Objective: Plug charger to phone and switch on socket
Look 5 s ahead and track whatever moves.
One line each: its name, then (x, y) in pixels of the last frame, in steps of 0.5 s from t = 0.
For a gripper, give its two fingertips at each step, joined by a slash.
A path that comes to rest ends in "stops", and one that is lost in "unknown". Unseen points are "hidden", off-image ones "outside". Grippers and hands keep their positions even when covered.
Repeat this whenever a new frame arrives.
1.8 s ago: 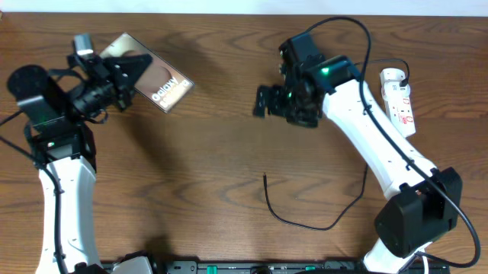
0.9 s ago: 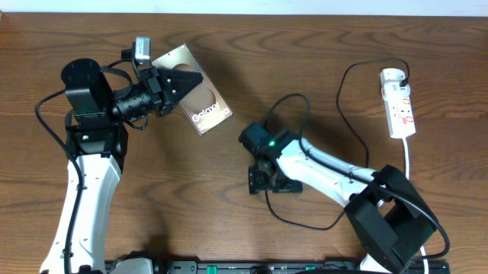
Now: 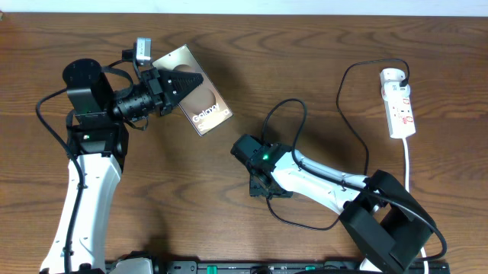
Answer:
bronze Galaxy phone: (193, 91) (193, 91) (189, 89) (184, 88) (180, 87) (159, 88) (162, 93) stops
black charger cable: (364, 149) (364, 149) (360, 147) (356, 144) (352, 142) (345, 129) (341, 129) (362, 133) (371, 135) stops
robot's left gripper: (200, 77)/(200, 77) (200, 77)/(200, 77) (200, 77)/(200, 77) (200, 77)/(200, 77) (187, 74)/(187, 74) (167, 76)/(167, 75) (170, 80)/(170, 80) stops
robot's right gripper: (260, 188)/(280, 189) (268, 188)/(274, 188) (271, 188)/(271, 188) (273, 186)/(273, 186) (265, 132)/(265, 132) (254, 135)/(254, 135) (248, 135)/(248, 135) (290, 160)/(290, 160) (286, 177)/(299, 178) (288, 178)/(309, 181) (292, 180)/(311, 184)

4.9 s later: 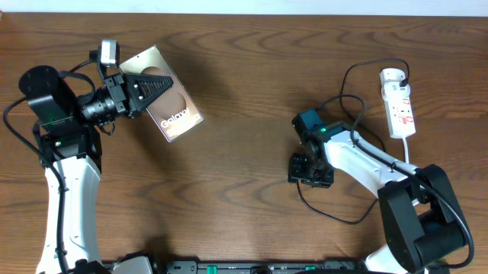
black charger cable: (371, 135) (371, 135) (371, 135) (370, 134) (369, 133) (362, 134) (349, 139) (333, 145) (326, 146) (318, 147) (316, 148)
robot's right gripper: (292, 181)/(312, 184) (289, 171)/(305, 173) (286, 173)/(301, 174) (287, 176)/(294, 176) (290, 176)/(292, 176) (283, 176)/(283, 176) (229, 162)/(229, 162) (217, 165)/(217, 165) (211, 157)/(211, 157) (198, 151)/(198, 151) (196, 151)/(196, 151)

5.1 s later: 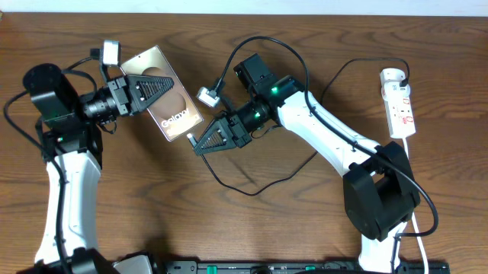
bronze Galaxy phone: (162, 94) (162, 92) (162, 93) (162, 93) (161, 93) (161, 92) (157, 88) (155, 86) (151, 81) (147, 77) (143, 72)
robot's left gripper: (171, 81)/(171, 81) (171, 80)/(171, 80) (171, 81)/(171, 81) (171, 81)/(171, 81) (171, 81)/(171, 81) (170, 80)/(170, 79) (167, 76)/(167, 75) (166, 74)/(166, 74) (159, 73)/(159, 72) (155, 66)/(156, 66) (150, 59)/(150, 59)
robot's right gripper: (196, 151)/(196, 151) (195, 150)/(195, 150) (193, 147)/(193, 147) (193, 147)/(193, 147) (196, 144)/(196, 144) (195, 142)/(195, 142) (190, 134)/(190, 134) (190, 134)/(190, 134) (189, 132)/(189, 132) (187, 129)/(187, 129) (187, 123)/(187, 123)

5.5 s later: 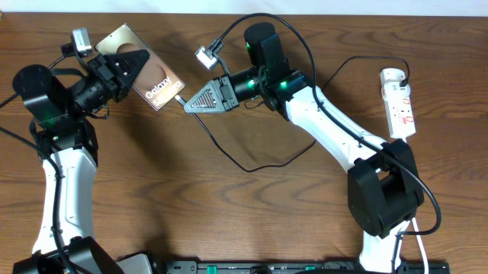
robot's left gripper: (146, 54)/(146, 53) (143, 51)/(143, 51) (143, 50)/(143, 50) (142, 48)/(142, 48) (137, 50)/(137, 49) (148, 49)/(148, 49) (151, 57)/(151, 56) (141, 51)/(141, 51) stops

